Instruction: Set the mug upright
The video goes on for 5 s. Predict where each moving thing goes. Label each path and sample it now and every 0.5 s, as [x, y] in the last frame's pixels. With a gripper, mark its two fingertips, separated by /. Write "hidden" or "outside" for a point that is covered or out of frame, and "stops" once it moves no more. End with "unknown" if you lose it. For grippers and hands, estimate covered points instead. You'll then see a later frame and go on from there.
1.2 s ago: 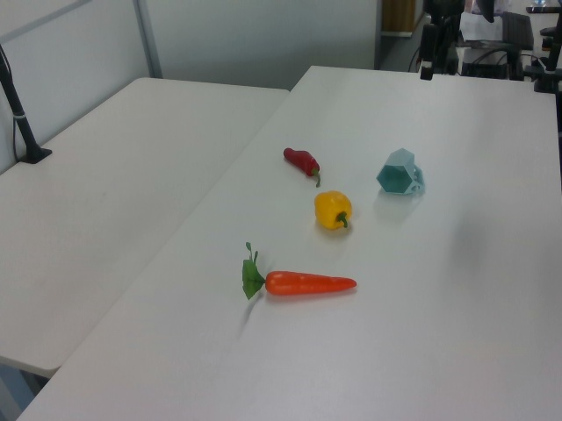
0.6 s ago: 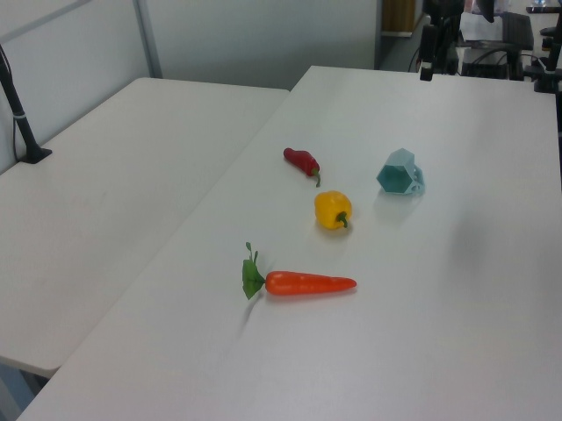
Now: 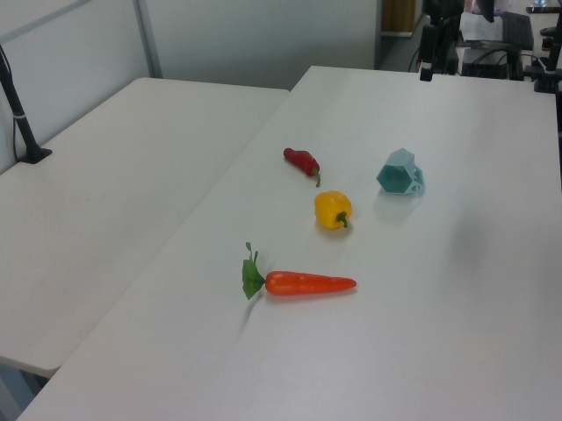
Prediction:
gripper: [438, 69]/[425, 81] [437, 72]/[425, 84] [439, 68]/[428, 84] [425, 76]/[415, 101] [409, 117]/[395, 147] [406, 141]/[393, 173] [404, 152]/[393, 185] [403, 148]/[393, 181] [402, 143]/[393, 177] [402, 145]/[395, 176] [399, 151]/[396, 162]

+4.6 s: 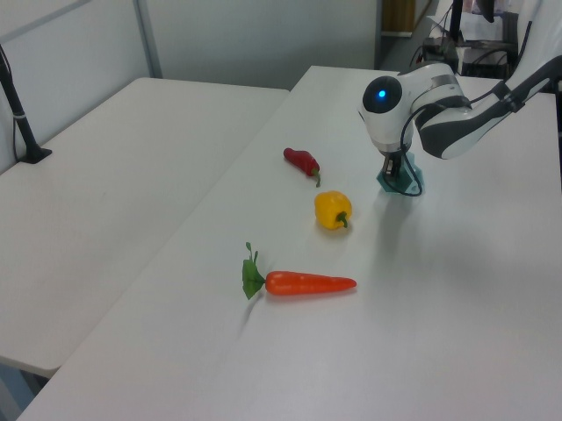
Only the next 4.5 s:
light teal hexagonal mug: [400, 172] [396, 169] [400, 171] [405, 172] [409, 178] [405, 187] [407, 194] stops
gripper: [402, 147]/[395, 175] [398, 151]/[396, 160] [400, 160]/[400, 163] [406, 166]/[405, 168] [408, 176]/[408, 177] [400, 187]/[400, 188] [401, 192]/[401, 194] [398, 181]/[401, 195] [403, 134]/[406, 152] [447, 61]/[447, 74]

